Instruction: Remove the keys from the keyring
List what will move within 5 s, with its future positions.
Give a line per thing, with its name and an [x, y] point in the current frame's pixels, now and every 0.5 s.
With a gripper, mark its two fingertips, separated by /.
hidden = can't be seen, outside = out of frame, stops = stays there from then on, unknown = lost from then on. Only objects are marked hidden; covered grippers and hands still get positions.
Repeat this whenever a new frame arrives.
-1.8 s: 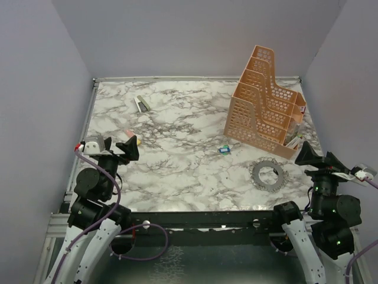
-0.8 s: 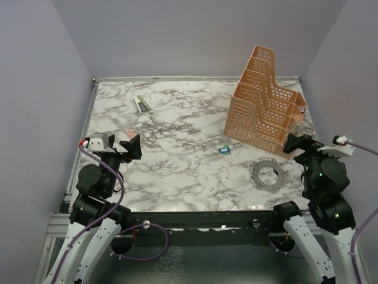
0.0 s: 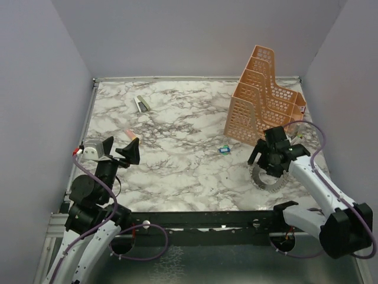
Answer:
grey metal ring disc with small keyrings: [269, 175] [266, 176] [263, 176] [235, 176] [207, 170] [190, 166] stops
robot's left gripper: [114, 136]/[137, 137] [113, 137]/[137, 138] [111, 138]/[135, 139] [111, 138]/[134, 139] [109, 139]/[132, 139] [110, 139]/[133, 139] [131, 137]/[153, 140] [157, 148]/[174, 150] [178, 157]/[193, 163] [192, 161]/[205, 169] [196, 164]/[206, 173]
robot's right gripper: [250, 163]/[268, 173] [247, 171]/[262, 178] [242, 175]/[252, 179] [208, 185]/[217, 184] [179, 173]/[187, 170] [169, 159]/[182, 153] [193, 167]/[212, 161] [208, 163]/[226, 160] [213, 160]/[230, 159] [218, 158]/[235, 160] [220, 158]/[237, 160]

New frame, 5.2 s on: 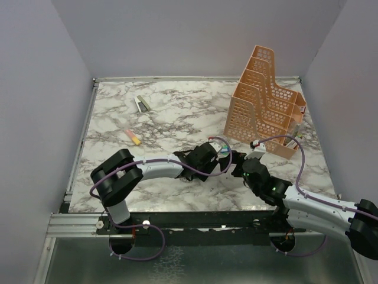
robot's left gripper: [196, 166]/[206, 174] [198, 169]/[203, 174] [192, 169]/[196, 172] [194, 167]/[198, 169] [195, 165]/[203, 170] [194, 165]/[203, 171] [186, 164]/[197, 172] [184, 165]/[193, 171] [184, 166]/[190, 169] stops
robot's right gripper: [220, 158]/[237, 161] [219, 159]/[236, 161] [215, 158]/[230, 160] [207, 159]/[221, 162] [210, 157]/[223, 159] [212, 158]/[225, 160] [212, 159]/[226, 161] [211, 160]/[224, 162] [204, 162]/[218, 163] [196, 156]/[207, 156] [196, 158]/[203, 155]

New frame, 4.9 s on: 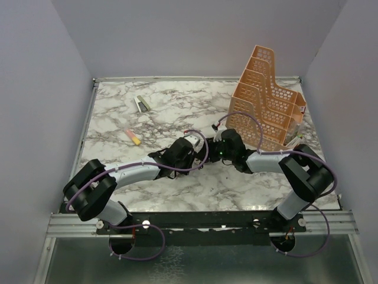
grey metal ring disc with small keyrings: [184, 162] [184, 162] [184, 161] [184, 160] [184, 158] [195, 155] [201, 157] [205, 158] [211, 161] [212, 161] [208, 160]
robot's left gripper: [185, 165]/[191, 167] [185, 164]/[191, 167] [186, 164]/[191, 167] [186, 164]/[190, 166] [179, 159]/[186, 162] [176, 136]/[191, 141] [176, 119]/[190, 126] [183, 126]/[193, 137] [190, 135]/[197, 143] [196, 145]/[200, 150] [202, 151]/[204, 154]
robot's right gripper: [196, 156]/[202, 154] [196, 160]/[200, 156] [193, 161]/[196, 158] [196, 158]/[196, 158] [193, 158]/[193, 158] [194, 142]/[194, 142] [205, 143]/[205, 143] [210, 145]/[210, 145] [211, 147]/[211, 147] stops

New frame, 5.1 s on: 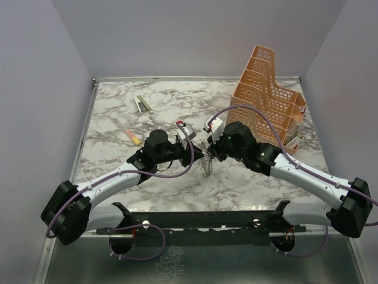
grey metal ring disc with small keyrings: [206, 159] [206, 162] [205, 159] [203, 163] [200, 163] [199, 162] [194, 165] [195, 169] [197, 170] stops
robot's left gripper: [202, 151]/[204, 154] [204, 152]/[205, 154] [204, 152]/[205, 153] [203, 154]/[203, 154] [200, 154]/[200, 154] [198, 152]/[198, 152] [193, 155]/[193, 155] [194, 159]/[194, 159] [197, 161]/[197, 161] stops
robot's right gripper: [208, 148]/[208, 148] [205, 150]/[205, 150] [204, 150]/[204, 150] [204, 151]/[204, 151] [204, 153]/[208, 149] [205, 157]/[215, 148] [206, 154]/[217, 142] [202, 171]/[208, 156] [197, 172]/[200, 157] [197, 167]/[198, 162] [202, 163]/[202, 162]

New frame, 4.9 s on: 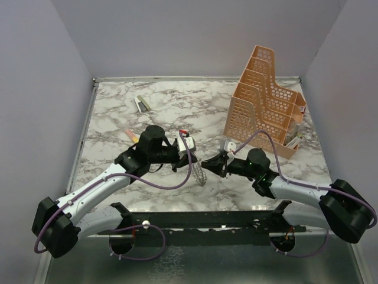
robot's left gripper: [197, 160]/[197, 160] [197, 160]/[197, 160] [198, 161]/[198, 161] [199, 163]/[199, 163] [198, 164]/[198, 164] [199, 166]/[199, 166] [198, 165]/[198, 165] [199, 162]/[199, 162] [199, 162]/[199, 162] [199, 157]/[200, 162] [200, 156]/[202, 167]

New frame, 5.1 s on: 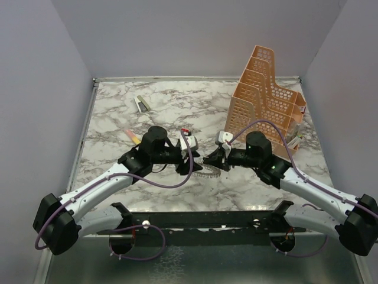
grey metal ring disc with small keyrings: [204, 169] [203, 170] [203, 172] [204, 171] [203, 171] [202, 172] [204, 171] [200, 176] [200, 175] [203, 173] [205, 176]

